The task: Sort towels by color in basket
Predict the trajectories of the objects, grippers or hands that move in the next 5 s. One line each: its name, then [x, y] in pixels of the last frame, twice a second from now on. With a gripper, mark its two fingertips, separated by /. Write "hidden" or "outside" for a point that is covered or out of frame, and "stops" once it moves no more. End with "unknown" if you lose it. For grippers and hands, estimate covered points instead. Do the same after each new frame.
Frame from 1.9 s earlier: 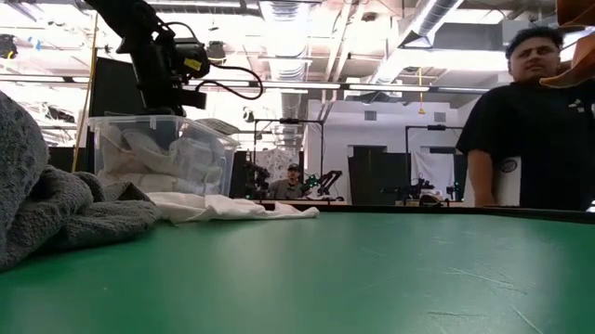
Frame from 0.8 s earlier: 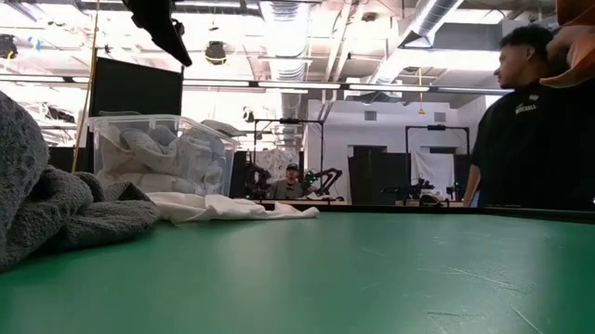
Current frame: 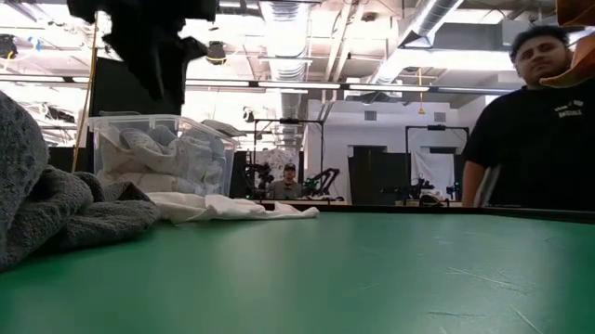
white towel: [225, 206] [225, 206] [225, 206] [225, 206] [225, 206] [226, 206] [227, 206] [225, 198] [215, 141] [215, 91] [233, 52]
clear plastic bin: [163, 164] [163, 164] [163, 164] [163, 161] [158, 165] [157, 165] [157, 165] [158, 165] [186, 165] [203, 164] [203, 164]
robot's left gripper: [179, 103]/[160, 98] [169, 141]/[149, 141] [172, 170]/[153, 175] [170, 175]/[143, 179] [170, 156]/[135, 162] [180, 184]/[143, 193] [175, 218]/[149, 222] [194, 194]/[194, 194] [244, 71]/[244, 71] [229, 26]/[229, 26] outside

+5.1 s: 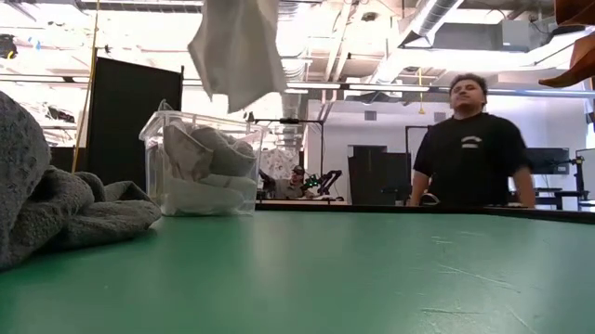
white towel: [237, 45] [210, 71] [211, 108] [212, 129] [212, 134] [213, 131] stops
robot's left gripper: outside [208, 18]/[208, 18] [212, 89]/[212, 89] [206, 143]/[206, 143] [199, 167]/[200, 167] [203, 149]/[205, 150] [197, 78]/[199, 73] [146, 23]/outside [77, 47]/[13, 10] [42, 69]/outside outside

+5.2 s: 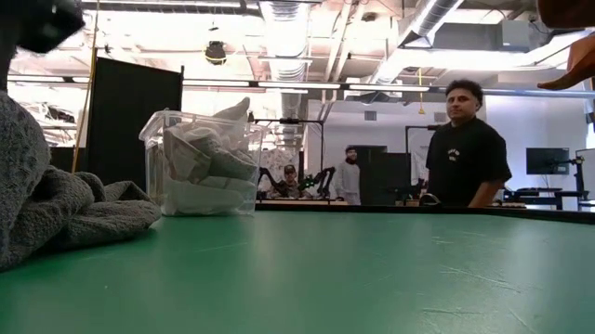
dark gray towel: [45, 193] [106, 164] [167, 135] [228, 107] [269, 98] [313, 94] [337, 129] [332, 157] [328, 163] [331, 168] [338, 183]
light gray waffle towel: hidden hidden hidden [107, 195] [204, 199] [281, 202] stops
robot's left gripper: outside outside [102, 225]/[93, 227] [293, 11]/[291, 11] outside outside [350, 66]/[350, 67] [332, 138]/[330, 140] [307, 73]/[292, 71] outside [211, 41]/[183, 24]
robot's right gripper: outside outside outside outside outside outside outside [434, 10]/[426, 24] [384, 61]/[379, 67] [335, 117]/[335, 119] [338, 204]/[336, 198]

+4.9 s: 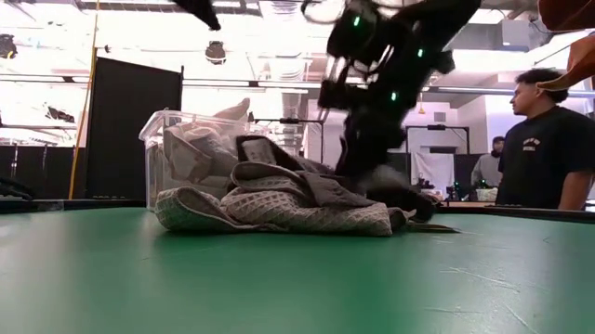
dark gray towel: [337, 182] [337, 184] [335, 184] [353, 158] [357, 111] [415, 92] [500, 79] [538, 83] [548, 93] [558, 102] [561, 124]
robot's left gripper: [217, 28]/[189, 10] [201, 62]/[172, 46] [201, 52]/[169, 33] [203, 46]/[171, 25] [205, 50]/[173, 31] [213, 72]/[180, 58] [236, 62]/[207, 45] [325, 48]/[311, 34] outside outside outside
robot's right gripper: [335, 186]/[334, 183] [342, 231]/[340, 222] [343, 228]/[343, 227] [344, 141]/[344, 141] [381, 0]/[380, 2] outside outside outside outside outside outside

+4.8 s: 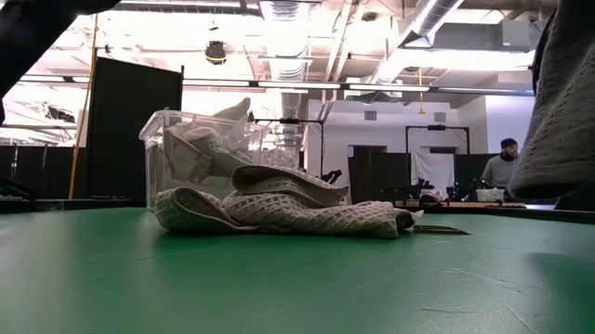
dark gray towel: [565, 107] [555, 145] [553, 150] [555, 149] [560, 152] [561, 153] [566, 153] [571, 139] [562, 28] hidden hidden
orange towel: hidden hidden hidden hidden hidden hidden hidden hidden hidden [586, 24] [572, 29]
robot's left gripper: outside outside outside outside [534, 120]/[559, 107] [484, 171]/[498, 173] [531, 175]/[541, 162] outside outside outside outside

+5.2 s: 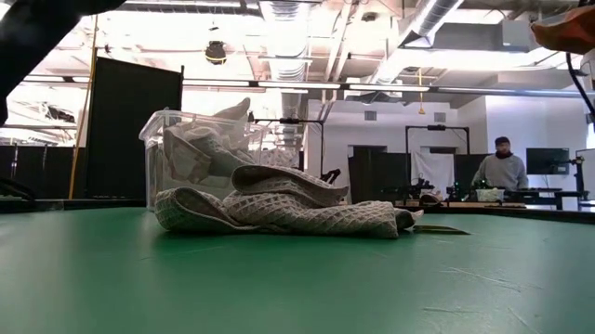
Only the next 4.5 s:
light gray waffle towel: [284, 205] [284, 205] [284, 205] [284, 205] [284, 205] [284, 205] [284, 205] [284, 205] [287, 212] [299, 215]
orange towel: [567, 32] [567, 34] [567, 40] [569, 55] stops
robot's left gripper: outside outside outside outside outside outside [440, 21]/[429, 4] [313, 126]/[291, 114] [286, 235]/[264, 237] [291, 247]/[287, 248]

